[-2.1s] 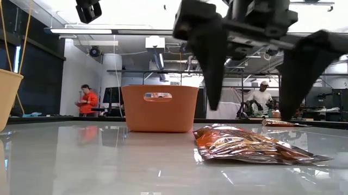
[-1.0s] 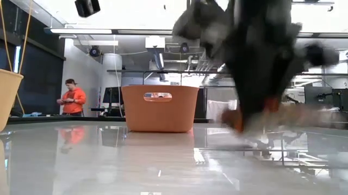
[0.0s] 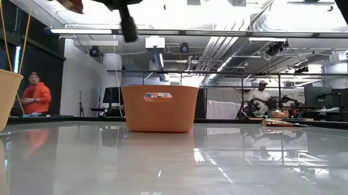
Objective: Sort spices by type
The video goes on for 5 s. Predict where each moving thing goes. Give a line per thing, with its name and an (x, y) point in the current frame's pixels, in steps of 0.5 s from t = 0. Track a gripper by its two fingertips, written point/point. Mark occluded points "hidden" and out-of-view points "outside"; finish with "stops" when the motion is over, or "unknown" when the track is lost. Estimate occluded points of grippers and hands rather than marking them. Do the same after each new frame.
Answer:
robot's right gripper: outside outside outside outside outside outside outside (147, 32)/(165, 46) (267, 63)/(276, 64) (270, 106)/(291, 111) (280, 116)/(298, 122)

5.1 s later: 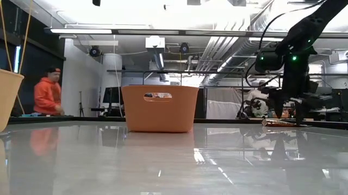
brown and silver spice packet: (282, 123) (278, 123) (279, 121) (268, 106) (200, 16) hidden hidden hidden hidden hidden hidden
robot's right gripper: (280, 119)/(298, 125) (276, 120)/(291, 127) (284, 129)/(289, 131) (271, 106)/(271, 106) (205, 22)/(205, 23) outside outside outside outside (165, 47)/(166, 51) (294, 32)/(294, 32)

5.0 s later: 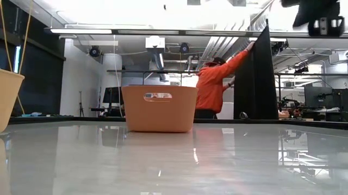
robot's left gripper: outside outside (103, 19)/(103, 19) (103, 20)/(103, 20) (103, 20)/(103, 20) (103, 20)/(103, 20) (103, 20)/(103, 20) (103, 20)/(103, 20) (104, 26)/(104, 26) (96, 28)/(96, 28) (89, 48)/(89, 48)
robot's right gripper: (294, 32)/(294, 32) (266, 14)/(266, 14) (275, 9)/(275, 9) outside (285, 2)/(285, 2) (273, 27)/(273, 27) (273, 72)/(273, 72) (275, 58)/(275, 58) (280, 31)/(280, 31) (280, 38)/(280, 38) (279, 43)/(279, 43)

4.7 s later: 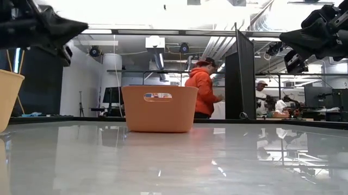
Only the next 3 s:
robot's left gripper: (89, 27)/(89, 27) (89, 48)/(89, 48) stops

